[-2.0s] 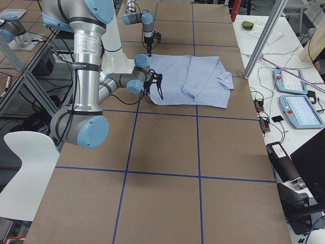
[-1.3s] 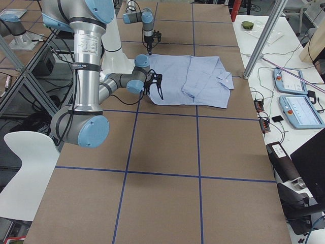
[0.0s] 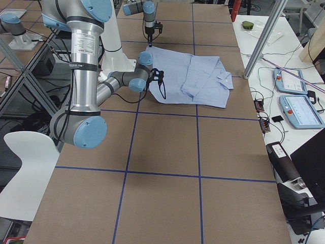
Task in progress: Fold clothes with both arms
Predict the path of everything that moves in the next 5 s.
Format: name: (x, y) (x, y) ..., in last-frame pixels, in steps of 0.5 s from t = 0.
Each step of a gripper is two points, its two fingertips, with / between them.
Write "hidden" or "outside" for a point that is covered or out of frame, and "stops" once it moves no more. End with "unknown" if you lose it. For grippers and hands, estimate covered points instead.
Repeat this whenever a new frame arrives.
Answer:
light blue shirt: (189, 78) (189, 78) (188, 78) (188, 78) (186, 77) (185, 77) (179, 75) (175, 74) (171, 74) (177, 74) (182, 74)
robot's left gripper: (150, 47)/(150, 47) (149, 46)/(149, 46) (149, 46)/(149, 46) (149, 47)/(149, 47) (149, 46)/(149, 46) (147, 44)/(147, 44) (143, 38)/(143, 38) (138, 35)/(138, 35) (136, 35)/(136, 35) (146, 36)/(146, 36) (161, 36)/(161, 36)
robot's right gripper: (147, 88)/(147, 88) (149, 88)/(149, 88) (150, 88)/(150, 88) (151, 89)/(151, 89) (151, 88)/(151, 88) (150, 84)/(150, 84) (144, 82)/(144, 82) (138, 80)/(138, 80) (140, 81)/(139, 81) (153, 82)/(153, 82) (169, 83)/(169, 83)

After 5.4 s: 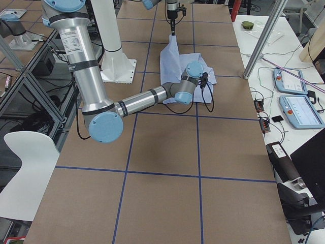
robot's left gripper: (173, 36)/(173, 36) (182, 41)/(182, 41) (191, 44)/(191, 44) (196, 45)/(196, 46) (197, 47)/(197, 47) (196, 47)/(196, 47) (197, 46)/(197, 48) (197, 41)/(198, 45) stops
robot's right gripper: (183, 82)/(183, 82) (195, 84)/(195, 84) (202, 88)/(202, 89) (205, 93)/(205, 93) (206, 92)/(206, 92) (207, 92)/(207, 92) (207, 87)/(205, 97) (197, 87)/(194, 99) (182, 92)/(179, 104) (176, 93)/(174, 104) (175, 94)/(174, 102)

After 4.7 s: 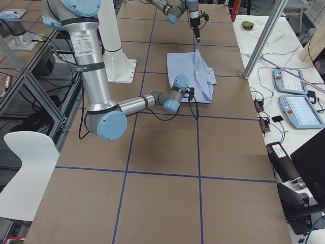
light blue shirt: (190, 77) (190, 77) (190, 77) (190, 77) (190, 77) (189, 78) (189, 79) (180, 83) (171, 87) (162, 91) (160, 92)
robot's left gripper: (196, 40)/(198, 43) (196, 39)/(198, 43) (196, 39)/(198, 43) (196, 39)/(198, 43) (196, 39)/(198, 42) (197, 39)/(198, 42) (196, 39)/(198, 42) (196, 38)/(197, 41) (195, 37)/(197, 40) (194, 37)/(195, 40) (178, 44)/(179, 46)
robot's right gripper: (175, 93)/(173, 103) (176, 94)/(175, 102) (178, 95)/(176, 103) (176, 95)/(175, 102) (176, 99)/(176, 99) (177, 98)/(177, 99) (171, 95)/(171, 95) (150, 91)/(150, 91) (129, 93)/(129, 93) (126, 90)/(125, 96) (149, 80)/(147, 94)

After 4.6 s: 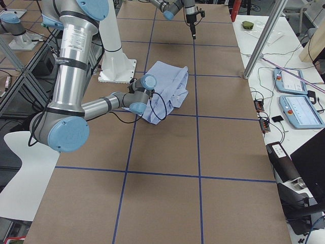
light blue shirt: (160, 92) (160, 92) (160, 92) (160, 92) (160, 92) (160, 92) (160, 92) (161, 91) (165, 89) (171, 83) (177, 80)
robot's left gripper: (192, 37)/(193, 40) (174, 47)/(175, 49) (159, 56)/(162, 60) (154, 59)/(158, 63) (155, 60)/(157, 63) (156, 61)/(158, 64) (156, 62)/(158, 64) (158, 62)/(158, 63) (170, 57)/(171, 57) (190, 57)/(190, 57) (204, 60)/(204, 60)
robot's right gripper: (129, 88)/(128, 96) (154, 79)/(152, 93) (165, 75)/(164, 90) stops

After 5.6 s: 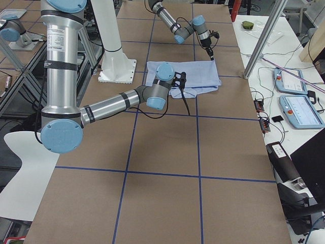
robot's left gripper: (212, 60)/(212, 60) (213, 60)/(213, 60) (212, 53)/(215, 55) (204, 43)/(206, 46) (199, 37)/(200, 39) (199, 37)/(200, 39) (198, 37)/(199, 40) (198, 37)/(199, 40) stops
robot's right gripper: (167, 77)/(166, 92) (168, 78)/(166, 92) (173, 75)/(172, 89) (177, 71)/(177, 83) (177, 72)/(179, 80) (178, 76)/(180, 83) (176, 78)/(178, 85) (175, 80)/(177, 86) (174, 80)/(176, 87) (174, 82)/(176, 88) (175, 84)/(178, 90)

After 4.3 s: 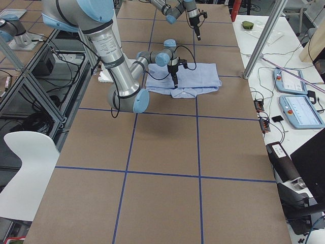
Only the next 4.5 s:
robot's left gripper: (198, 38)/(199, 41) (197, 39)/(198, 42) (197, 40)/(198, 42) (196, 41)/(197, 43) (195, 41)/(196, 43) (194, 40)/(196, 42) (188, 43)/(189, 45) (174, 52)/(175, 54) (162, 59)/(163, 62) (157, 61)/(157, 65)
robot's right gripper: (174, 82)/(176, 88) (175, 83)/(177, 89) (175, 85)/(178, 91) (177, 93)/(180, 99) (181, 90)/(185, 96) (183, 82)/(187, 89) (179, 75)/(182, 84) (178, 72)/(180, 82) stops

